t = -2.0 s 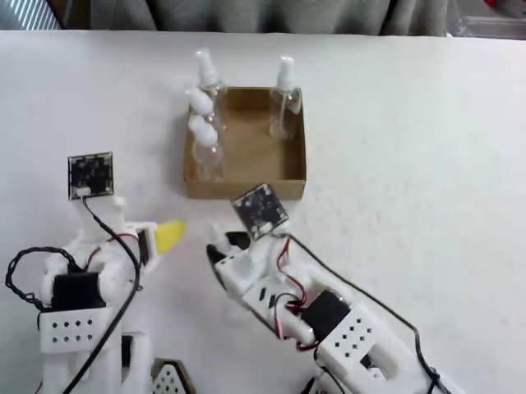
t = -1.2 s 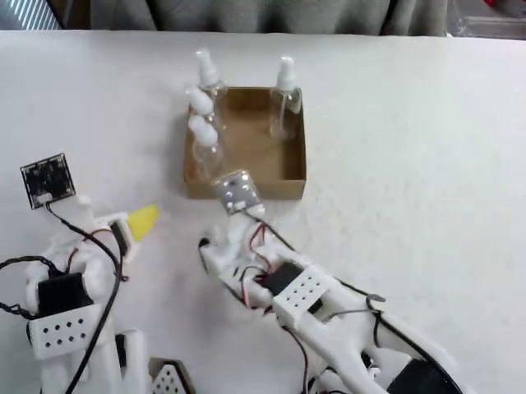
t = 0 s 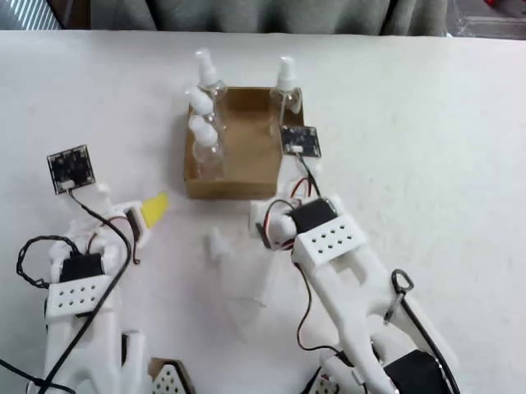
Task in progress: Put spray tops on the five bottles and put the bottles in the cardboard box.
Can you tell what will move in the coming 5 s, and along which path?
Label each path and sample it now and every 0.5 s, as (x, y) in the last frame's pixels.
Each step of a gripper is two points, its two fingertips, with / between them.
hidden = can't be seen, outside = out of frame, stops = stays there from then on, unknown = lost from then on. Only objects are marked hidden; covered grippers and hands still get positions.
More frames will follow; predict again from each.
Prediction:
clear plastic bottle: (251, 279) (250, 279) (249, 278) (247, 277) (247, 276) (260, 278) (272, 280) (294, 276) (330, 265) (352, 258) (347, 260)
right gripper: (256, 229)/(284, 224) (248, 238)/(277, 232) (240, 247)/(271, 240) (234, 257)/(267, 249) (233, 261)/(263, 254) (244, 260)/(274, 253) (256, 259)/(285, 251) (276, 254)/(306, 247) (310, 245)/(341, 239) (331, 240)/(363, 235) (328, 241)/(362, 236)

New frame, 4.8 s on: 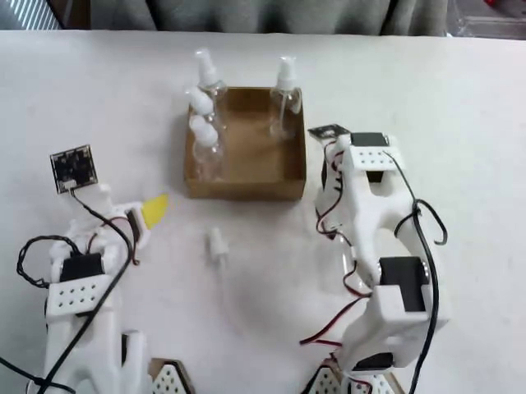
clear plastic bottle: (353, 258) (339, 264) (339, 263) stops
left gripper: (164, 196)/(168, 195) (164, 196)/(168, 195) (164, 196)/(168, 195) (164, 196)/(168, 195) (164, 196)/(168, 195) (164, 196)/(168, 195) (164, 196)/(168, 195) (205, 236)/(210, 235) (208, 239)/(222, 239) (211, 240)/(245, 240) (210, 247)/(254, 247)
right gripper: (332, 241)/(365, 236) (323, 241)/(357, 236) (323, 237)/(361, 234) (322, 231)/(365, 231) (321, 229)/(364, 230) (321, 235)/(360, 234) (321, 243)/(355, 239) (319, 241)/(352, 236) stops

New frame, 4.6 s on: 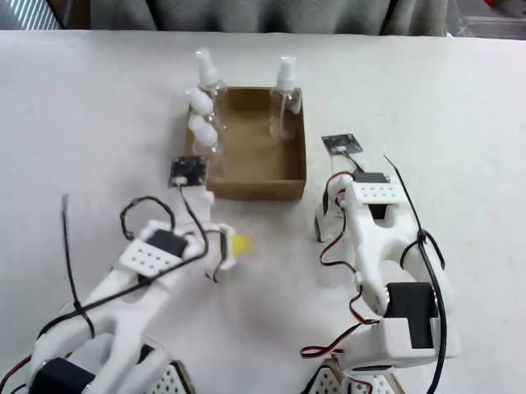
clear plastic bottle: (339, 259) (339, 259) (339, 259) (335, 234) (330, 190) (328, 142) (300, 147) (252, 190) (237, 212) (232, 218) (232, 219)
white spray top: hidden hidden hidden hidden hidden hidden (84, 160) (12, 97) (150, 48) (207, 59) (223, 76)
left gripper: (214, 244)/(252, 245) (209, 247)/(254, 247) (211, 249)/(242, 249) (204, 247)/(224, 249) (183, 234)/(201, 235) (154, 218)/(174, 218) (79, 159)/(108, 153) (2, 67)/(23, 53) (101, 29)/(144, 21) (190, 36)/(238, 42) (207, 54)/(254, 62)
right gripper: (319, 241)/(352, 236) (318, 241)/(351, 236) (318, 241)/(351, 236) (313, 222)/(347, 217) (306, 189)/(343, 181) (302, 146)/(343, 139) (273, 144)/(318, 133) (223, 188)/(265, 166) (208, 214)/(246, 187) (204, 221)/(241, 192) (204, 223)/(240, 194)

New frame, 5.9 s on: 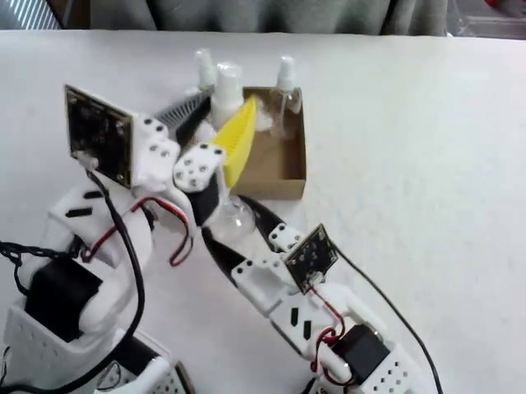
clear plastic bottle: (232, 221) (232, 221) (233, 222) (246, 213) (255, 195) (252, 167) (243, 164) (244, 178) (261, 173) (280, 155) (285, 135)
white spray top: (227, 108) (234, 150) (235, 178) (250, 175) (262, 157) (260, 124) (252, 123) (257, 147) (278, 147) (296, 129) (299, 110)
left gripper: (212, 90)/(255, 96) (220, 139)/(260, 149) (223, 168)/(258, 180) (203, 185)/(231, 196) (203, 206)/(219, 215) (232, 224)/(236, 229) (247, 222)/(252, 229) (246, 218)/(251, 225) (232, 216)/(237, 221) (186, 210)/(191, 213) (123, 205)/(128, 207)
right gripper: (204, 227)/(239, 195) (204, 227)/(240, 197) (205, 227)/(241, 198) (220, 213)/(259, 188) (228, 187)/(272, 166) (223, 156)/(271, 137) (215, 156)/(264, 138) (217, 171)/(266, 155) (234, 163)/(283, 150) (255, 142)/(303, 133) (266, 122)/(306, 117)

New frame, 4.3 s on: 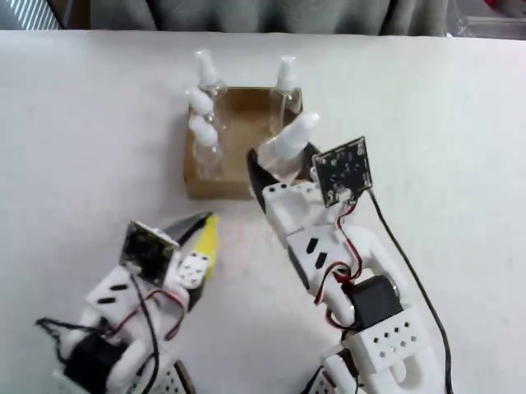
clear plastic bottle: (278, 163) (283, 143) (285, 136) (286, 137) (285, 138) (285, 139) (286, 138) (287, 138) (287, 144) stops
white spray top: (295, 137) (298, 118) (299, 110) (299, 109) (297, 108) (295, 108) (299, 107) (301, 107) (296, 109) (297, 109) hidden
left gripper: (210, 213)/(216, 215) (148, 207)/(153, 209) (124, 206)/(128, 208) stops
right gripper: (251, 149)/(302, 139) (262, 130)/(305, 123) (268, 123)/(306, 118) (270, 123)/(305, 120) (270, 125)/(304, 121) (269, 123)/(303, 121) (271, 122)/(304, 119) (272, 121)/(305, 119) (266, 125)/(303, 119) (268, 132)/(319, 121) (270, 126)/(330, 114)

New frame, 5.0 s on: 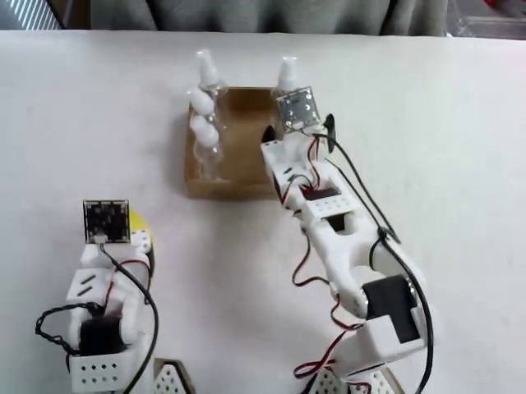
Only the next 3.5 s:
left gripper: (124, 208)/(129, 209) (124, 208)/(129, 209) (124, 208)/(129, 209) (125, 208)/(130, 210) (127, 218)/(132, 221) (131, 245)/(137, 247) (131, 257)/(137, 259) (131, 269)/(136, 271)
right gripper: (270, 126)/(330, 114) (273, 117)/(337, 106) (275, 97)/(346, 84) (316, 125)/(349, 120) (340, 168)/(348, 168) (337, 236)/(344, 236) (334, 254)/(342, 254) (330, 273)/(339, 273)

